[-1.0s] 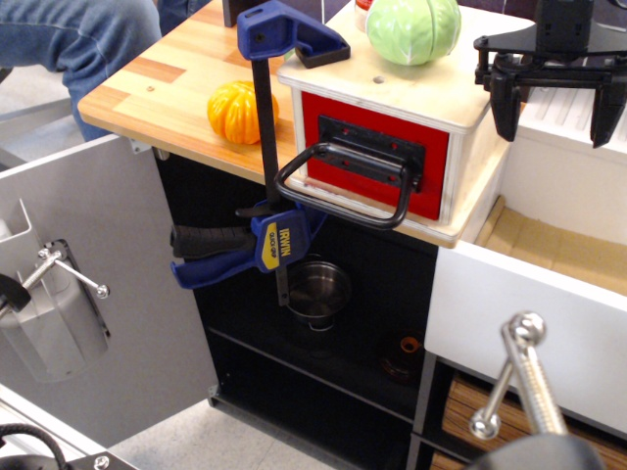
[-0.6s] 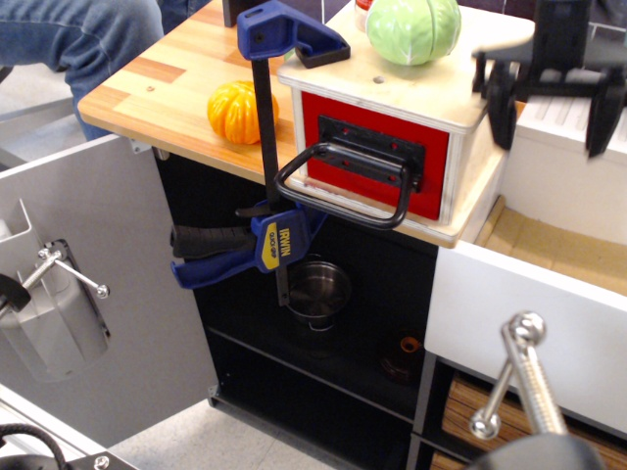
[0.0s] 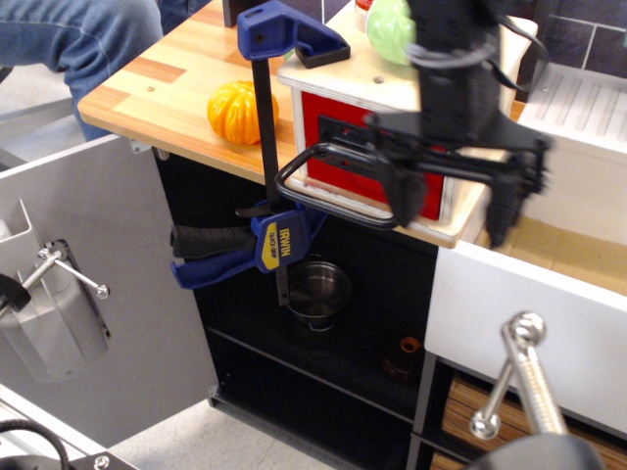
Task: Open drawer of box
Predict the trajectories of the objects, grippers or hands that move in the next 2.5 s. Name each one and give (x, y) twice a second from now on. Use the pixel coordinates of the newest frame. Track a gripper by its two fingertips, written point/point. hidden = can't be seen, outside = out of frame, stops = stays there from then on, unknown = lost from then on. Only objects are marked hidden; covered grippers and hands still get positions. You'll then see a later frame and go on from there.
red-fronted wooden drawer with black handle: (368, 160) (368, 160) (368, 160) (359, 171) (346, 187) (341, 195)
black robot gripper: (404, 225)/(496, 246) (317, 172)/(384, 195) (295, 172)/(358, 195) (286, 210)/(352, 234) (262, 251)/(329, 278) (234, 258)/(302, 288)

